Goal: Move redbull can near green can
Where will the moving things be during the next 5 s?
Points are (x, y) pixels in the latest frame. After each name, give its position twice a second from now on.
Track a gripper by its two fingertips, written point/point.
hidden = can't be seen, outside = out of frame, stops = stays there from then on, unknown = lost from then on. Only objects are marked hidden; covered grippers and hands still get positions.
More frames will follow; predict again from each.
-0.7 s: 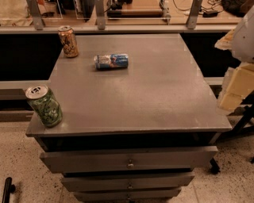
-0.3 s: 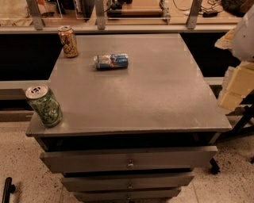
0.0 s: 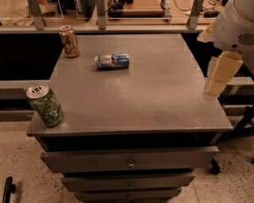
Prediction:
robot gripper: (209, 98)/(198, 39) (180, 79)/(163, 34) (167, 70)/(150, 29) (164, 66)/(148, 25) (156, 64)/(145, 23) (144, 63)/(141, 24) (133, 66)/(137, 32) (123, 70)/(131, 42) (119, 70)/(126, 45) (118, 68)/(123, 48) (116, 64)/(117, 53)

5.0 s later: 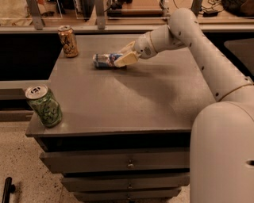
blue and silver Red Bull can: (110, 61) (108, 62) (106, 62) (101, 52) (98, 55) (95, 68) (90, 75) (86, 80) (81, 93) stops
robot gripper: (116, 64)/(117, 53) (114, 65)/(116, 54) (113, 65)/(115, 54) (109, 55)/(110, 44) (106, 58)/(107, 46) (102, 71)/(104, 58) (98, 78)/(99, 65) (95, 83)/(95, 69) (92, 96)/(91, 80) (90, 95)/(89, 79) (92, 99)/(90, 73)

